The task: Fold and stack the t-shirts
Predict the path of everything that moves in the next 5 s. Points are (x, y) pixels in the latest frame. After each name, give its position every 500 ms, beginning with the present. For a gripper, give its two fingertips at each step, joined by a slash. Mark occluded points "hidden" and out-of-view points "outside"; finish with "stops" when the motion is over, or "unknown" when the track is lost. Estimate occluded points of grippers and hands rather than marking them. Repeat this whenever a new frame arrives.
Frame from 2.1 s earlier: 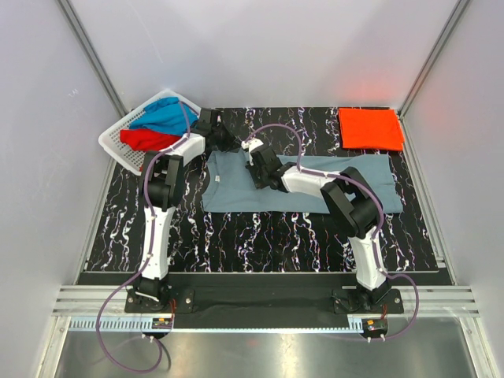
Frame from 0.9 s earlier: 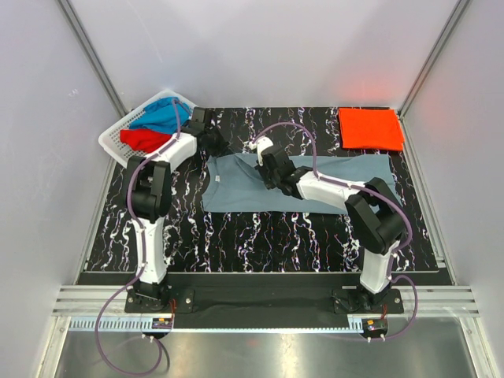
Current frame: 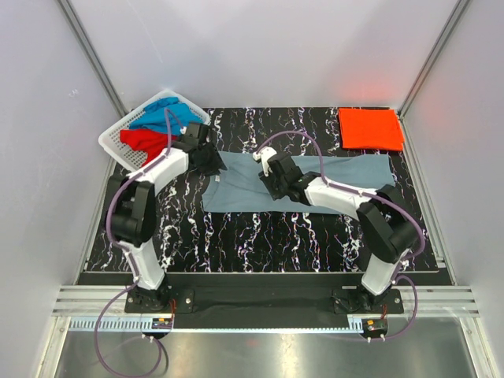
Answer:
grey-blue t-shirt: (302, 183) (302, 183) (302, 183) (302, 183) (302, 183) (306, 177) (313, 168) (313, 168) (312, 173) (306, 185) (289, 202)
robot's left gripper: (220, 171)/(226, 168) (238, 174)/(244, 171) (243, 162)/(250, 158) (238, 161)/(248, 156) (234, 173)/(236, 172) (245, 176)/(246, 175) (251, 154)/(258, 152) (327, 169)/(327, 169) (320, 189)/(321, 189) (295, 209)/(296, 209) (254, 221)/(256, 221)
robot's right gripper: (270, 191)/(274, 188) (265, 188)/(267, 187) (272, 189)/(273, 188) (280, 188)/(282, 188) (291, 168)/(294, 168) (312, 149)/(317, 149) (330, 132)/(337, 134) (339, 138)/(342, 138) (339, 149)/(341, 149) (338, 137)/(341, 138) (307, 153)/(310, 153)

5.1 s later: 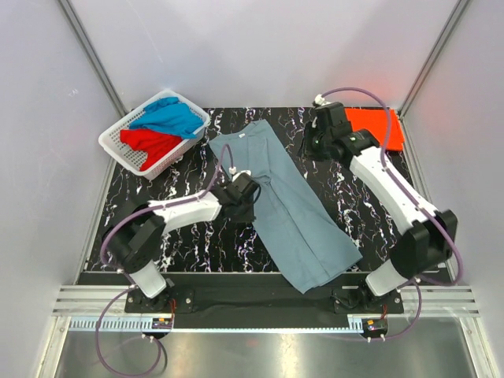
grey-blue t-shirt: (285, 206) (285, 206) (286, 201) (287, 194) (287, 191) (287, 191) (287, 191) (287, 191) (283, 191) (278, 190) (276, 190)
robot's left gripper: (248, 219)/(252, 218) (240, 175)/(244, 174) (248, 163)/(253, 163) (256, 151)/(263, 149) (280, 170)/(286, 170) (274, 246)/(275, 247) (251, 252)/(253, 252) (281, 246)/(283, 246) (265, 262)/(266, 262) (241, 248)/(248, 249) (290, 260)/(299, 264)
robot's right gripper: (299, 155)/(302, 156) (298, 156)/(302, 157) (302, 149)/(306, 149) (304, 158)/(309, 159) (310, 159)/(315, 160) (317, 160)/(322, 162) (317, 172)/(321, 173) (317, 176)/(321, 177) (318, 174)/(322, 175) (310, 193)/(315, 195) (308, 198)/(313, 201)

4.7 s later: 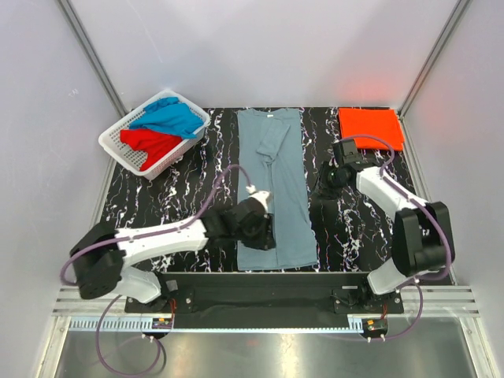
robot's left gripper: (267, 244)/(275, 246) (289, 263)/(299, 267) (280, 267)/(288, 270) (295, 256)/(304, 261) (300, 261)/(305, 264) (298, 263)/(303, 265) (290, 261)/(301, 266) (238, 253)/(251, 254) (233, 263)/(243, 263) (238, 264)/(238, 264) (229, 266)/(241, 265)
robot's right gripper: (311, 195)/(316, 197) (305, 198)/(310, 201) (306, 195)/(306, 195) (306, 196)/(306, 196) (306, 196)/(306, 196) (306, 194)/(306, 194) (305, 189)/(315, 194) (312, 227)/(322, 233) (310, 245)/(317, 250) (311, 256)/(311, 256) (308, 257)/(311, 259)

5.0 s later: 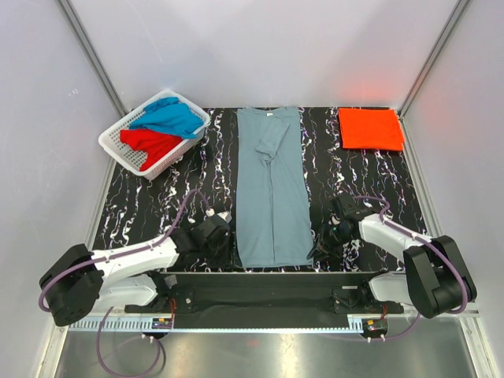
grey-blue t-shirt: (274, 188) (274, 188) (274, 192) (275, 196) (274, 186) (273, 173) (272, 164) stops
robot's left gripper: (229, 266)/(241, 265) (238, 265)/(238, 265) (241, 269)/(241, 269) (242, 274)/(242, 274) (241, 243)/(241, 243) (242, 183)/(242, 183) (238, 162)/(238, 162) (238, 158)/(239, 157) (227, 156)/(236, 152) (243, 159)/(249, 157) (240, 151)/(248, 148)
robot's right gripper: (308, 258)/(312, 260) (311, 259)/(311, 259) (312, 262)/(312, 262) (315, 265)/(315, 265) (307, 236)/(307, 236) (298, 182)/(298, 182) (298, 160)/(298, 160) (300, 156)/(300, 156) (300, 154)/(309, 157) (305, 179)/(313, 182) (304, 190)/(313, 193)

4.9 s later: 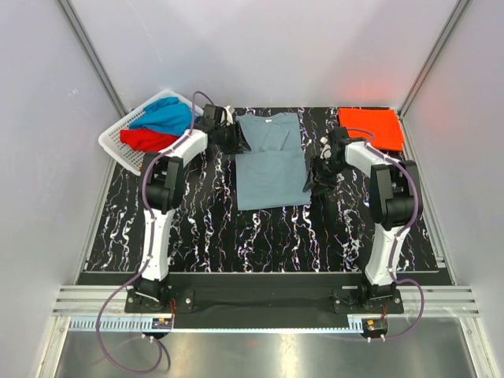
grey-blue t-shirt: (272, 162) (272, 162) (272, 162) (272, 162) (277, 169) (278, 177) (278, 184) stops
robot's left gripper: (242, 152)/(250, 149) (232, 162)/(242, 159) (231, 201)/(242, 197) (238, 202)/(246, 200) (239, 207)/(239, 207) (232, 232)/(238, 231) (243, 158)/(251, 156) (250, 162)/(256, 160) stops
robot's right gripper: (305, 191)/(314, 194) (302, 190)/(313, 194) (303, 194)/(308, 196) (307, 202)/(309, 203) (311, 215)/(311, 215) (313, 229)/(320, 234) (317, 224)/(323, 227) (319, 226)/(319, 226) (319, 226)/(321, 227) (315, 218)/(321, 222) (316, 222)/(316, 222)

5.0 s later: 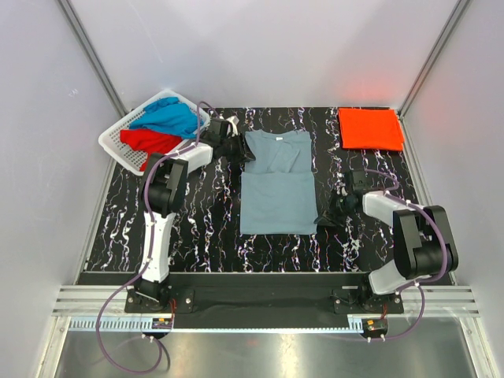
grey-blue t-shirt: (278, 184) (278, 184) (278, 184) (278, 184) (278, 184) (278, 184) (278, 184) (273, 189) (273, 189) (273, 189) (274, 194)
robot's left gripper: (248, 160)/(254, 158) (246, 161)/(252, 158) (245, 161)/(253, 158) (234, 160)/(246, 156) (230, 231)/(244, 229) (237, 232)/(246, 231) (242, 234)/(242, 234) (232, 238)/(236, 238) (230, 238)/(241, 235) (238, 236)/(239, 236) (236, 239)/(236, 239)
robot's right gripper: (316, 222)/(316, 222) (317, 224)/(317, 224) (317, 225)/(318, 226) (314, 225)/(320, 230) (313, 232)/(318, 236) (314, 234)/(317, 236) (315, 236)/(315, 236) (309, 235)/(318, 241) (307, 239)/(314, 244) (307, 239)/(308, 240) (311, 242)/(311, 242)

